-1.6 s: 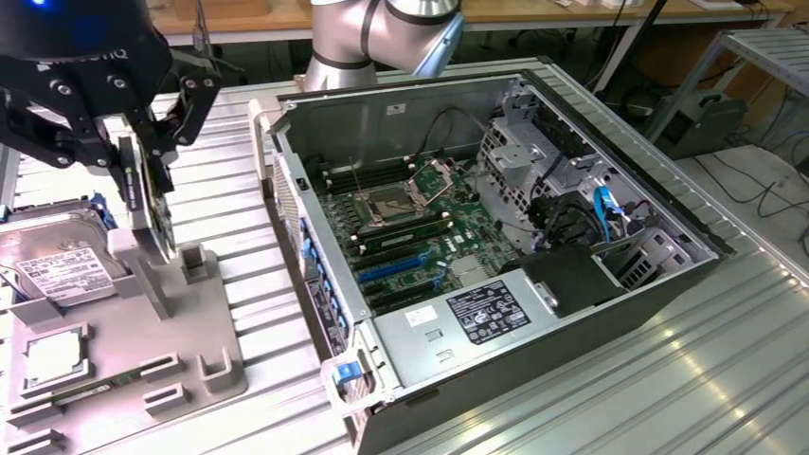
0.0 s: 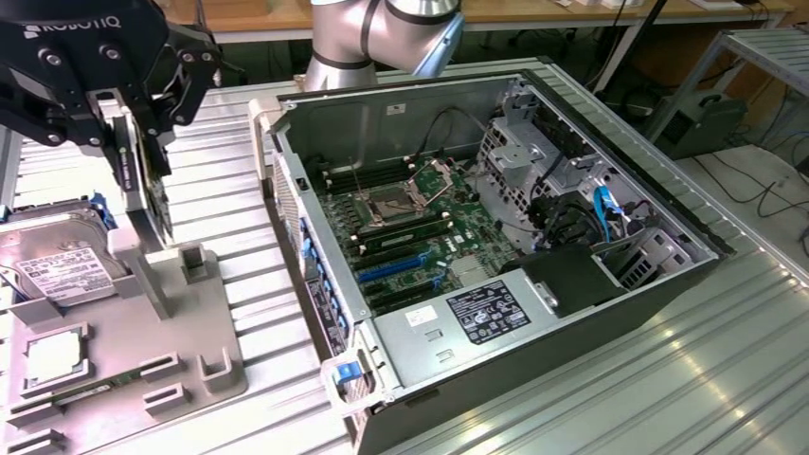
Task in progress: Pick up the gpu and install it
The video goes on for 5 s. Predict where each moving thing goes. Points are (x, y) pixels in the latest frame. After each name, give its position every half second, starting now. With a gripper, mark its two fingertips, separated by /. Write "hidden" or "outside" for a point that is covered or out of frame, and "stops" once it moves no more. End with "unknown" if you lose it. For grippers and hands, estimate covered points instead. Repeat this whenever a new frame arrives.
graphics card with fan: (142, 181) (144, 179) (148, 178) (158, 176) (167, 173) (176, 171) (186, 169) (196, 166) (206, 164) (217, 162) (227, 160)
gripper: (160, 170)/(131, 176) (164, 173)/(135, 179) (166, 172)/(138, 178) (174, 171)/(145, 177) (183, 169)/(156, 175) (193, 168)/(165, 174) (203, 166)/(176, 172) (212, 165)/(185, 170) (220, 163)/(194, 169) (232, 161)/(206, 167) (240, 160)/(215, 165)

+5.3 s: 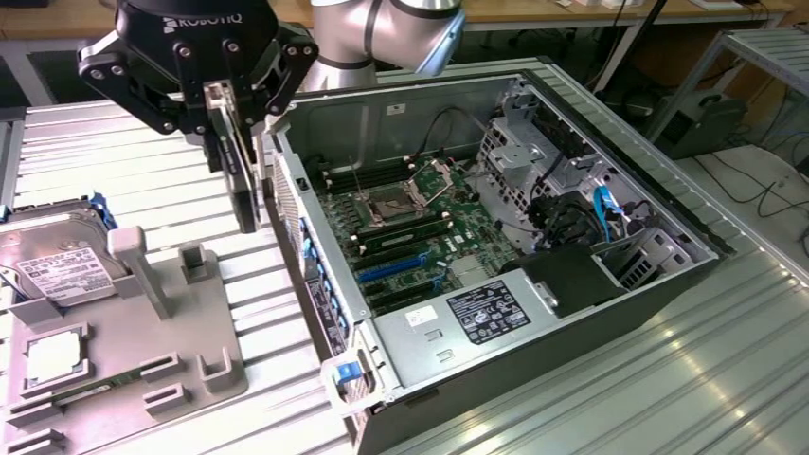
graphics card with fan: (233, 159) (242, 157) (252, 155) (260, 154) (268, 152) (277, 150) (285, 149) (292, 148) (300, 146) (307, 145) (316, 144)
gripper: (245, 159)/(220, 164) (254, 158)/(230, 163) (262, 156)/(237, 161) (269, 155)/(245, 160) (276, 154)/(252, 159) (284, 153)/(260, 157) (291, 151)/(268, 156) (298, 150)/(275, 155) (305, 149)/(283, 154) (314, 147)/(292, 152) (322, 146)/(300, 151)

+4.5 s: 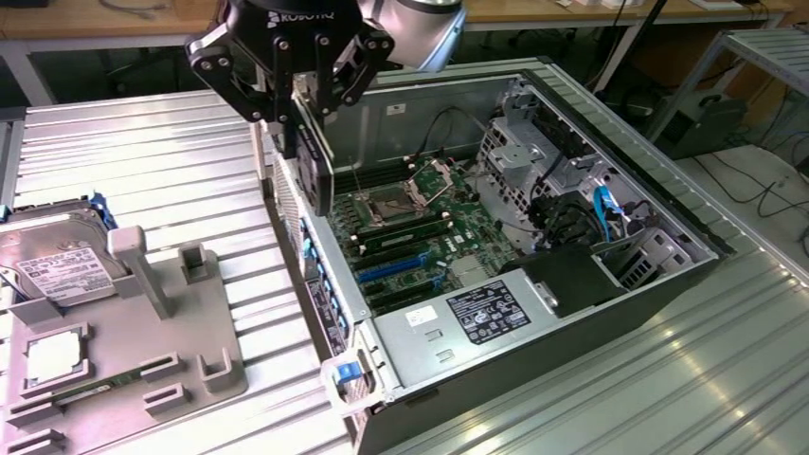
graphics card with fan: (307, 145) (316, 144) (326, 143) (335, 142) (343, 141) (352, 140) (360, 138) (368, 137) (376, 136) (384, 134) (391, 133)
gripper: (314, 147)/(292, 152) (322, 146)/(300, 151) (329, 145)/(307, 149) (336, 144)/(314, 148) (345, 142)/(324, 147) (352, 141)/(331, 145) (359, 140)/(339, 144) (366, 139)/(346, 143) (373, 137)/(354, 142) (381, 136)/(362, 140) (388, 135)/(369, 139)

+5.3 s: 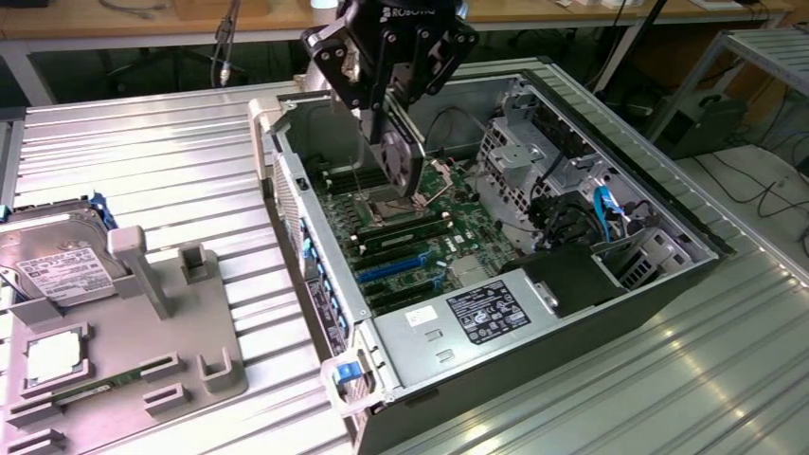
graphics card with fan: (396, 133) (405, 131) (413, 130) (420, 129) (427, 127) (434, 126) (442, 124) (450, 123) (458, 121) (463, 120) (469, 119)
gripper: (392, 134)/(374, 138) (401, 133)/(383, 137) (410, 131)/(392, 135) (419, 130)/(401, 134) (425, 128)/(408, 132) (432, 127)/(415, 131) (438, 126)/(421, 130) (447, 125)/(430, 129) (458, 123)/(442, 127) (466, 122)/(450, 125) (475, 120)/(459, 124)

